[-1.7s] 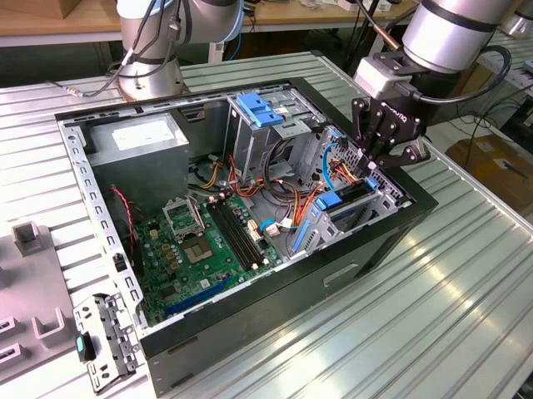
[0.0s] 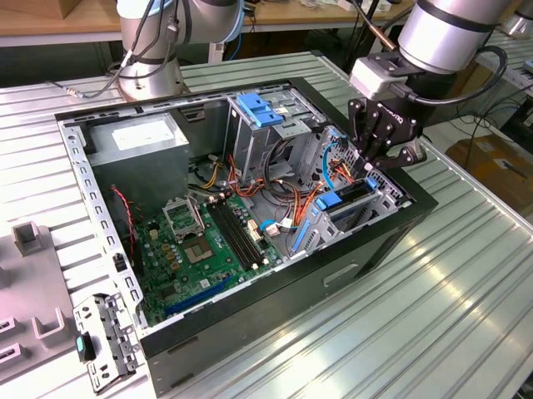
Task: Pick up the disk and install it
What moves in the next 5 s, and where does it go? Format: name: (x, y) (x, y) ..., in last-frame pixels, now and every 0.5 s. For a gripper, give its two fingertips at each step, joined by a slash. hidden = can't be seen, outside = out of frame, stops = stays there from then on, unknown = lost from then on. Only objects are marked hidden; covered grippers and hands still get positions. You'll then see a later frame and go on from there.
gripper: (359, 176)/(360, 176) (363, 168)/(363, 169) (368, 154)/(369, 155) (356, 143)/(356, 144) (348, 138)/(349, 138) (344, 134)/(344, 134) (338, 127)/(338, 127) (334, 124)/(335, 124) (338, 126)/(339, 126) (341, 128)/(342, 128) (339, 134)/(340, 134)

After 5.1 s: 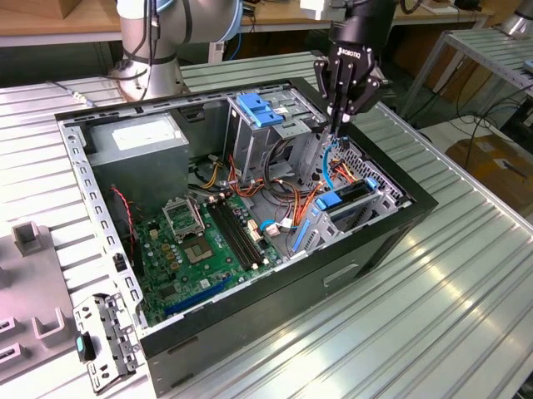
gripper: (338, 134)/(341, 136) (335, 136)/(344, 140) (339, 133)/(348, 138) (341, 136)/(350, 140) (340, 141)/(349, 145) (343, 142)/(346, 144) (347, 147)/(350, 149) (352, 155)/(355, 157) (355, 159)/(358, 161) stops

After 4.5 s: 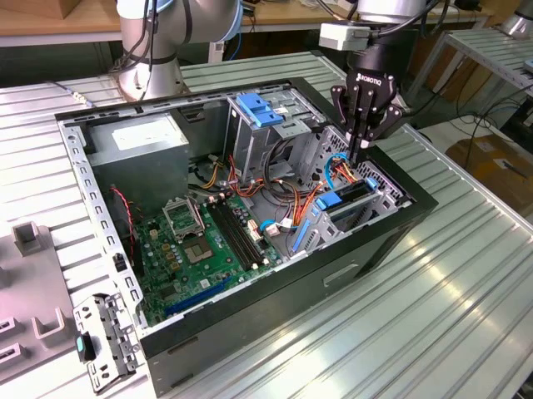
gripper: (355, 159)/(358, 161) (355, 159)/(359, 161) (356, 160)/(359, 162) (360, 164)/(363, 166) (362, 169)/(365, 170) (356, 168)/(359, 171) (353, 169)/(356, 171) (351, 170)/(354, 172) (348, 171)/(351, 173) (349, 172)/(352, 175) (349, 178)/(352, 180)

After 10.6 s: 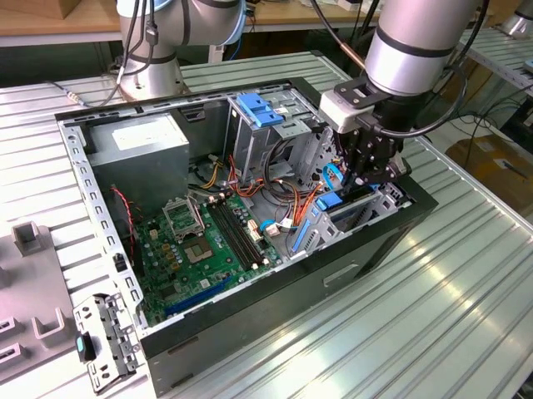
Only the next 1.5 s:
gripper: (350, 187)/(352, 190) (351, 180)/(357, 186) (355, 173)/(361, 179) (358, 176)/(358, 176)

